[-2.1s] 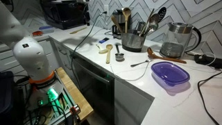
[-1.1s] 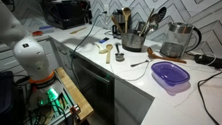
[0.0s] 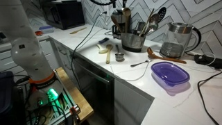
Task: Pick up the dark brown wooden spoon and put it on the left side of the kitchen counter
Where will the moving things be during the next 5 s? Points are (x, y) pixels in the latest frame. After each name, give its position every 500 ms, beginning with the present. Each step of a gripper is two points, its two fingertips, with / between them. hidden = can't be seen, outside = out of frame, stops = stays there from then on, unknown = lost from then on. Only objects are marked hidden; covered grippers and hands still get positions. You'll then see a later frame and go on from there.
gripper: (124, 7)/(115, 8) (138, 8)/(126, 7) (140, 9)/(127, 8) (140, 9)/(127, 8) (142, 15)/(128, 14) (150, 29)/(136, 27) (150, 43)/(137, 42) (150, 45)/(136, 44) (148, 47)/(135, 46) (150, 47)/(138, 47) (152, 48)/(141, 49)

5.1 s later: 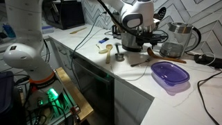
dark brown wooden spoon: (164, 57) (165, 56) (170, 51) (171, 49) (155, 45) (134, 39) (125, 35) (115, 27) (97, 20) (76, 15) (69, 22)
gripper: (152, 49)/(142, 49) (150, 52)/(147, 52) (151, 49)/(149, 49) (153, 45)/(151, 45) (134, 43)/(132, 43) (114, 38)/(112, 38) (106, 35)/(104, 36) (102, 31)/(100, 32) (82, 17)/(81, 18) (66, 18)/(65, 19) (59, 28)/(58, 28)

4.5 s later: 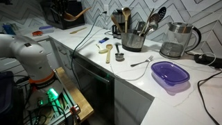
dark brown wooden spoon: (76, 16) (68, 23) (68, 25) (67, 27) (67, 28) (70, 27) (74, 25) (76, 25) (77, 25) (77, 27) (78, 30)
gripper: (65, 19)/(64, 19) (59, 28)/(58, 28) (60, 27)/(59, 28) (56, 30)/(55, 31) (61, 33)/(60, 34) (66, 32)/(66, 32) (67, 28)/(66, 29) (68, 27)/(68, 28) (69, 28)/(69, 28) (72, 31)/(72, 32) (71, 33)/(71, 33)

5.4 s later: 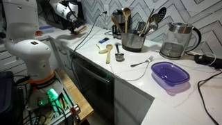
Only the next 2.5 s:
gripper: (72, 33)/(72, 34) (73, 33)/(72, 33) (74, 30)/(71, 33) (72, 24)/(68, 27) (74, 10)/(68, 13) outside/(71, 1)

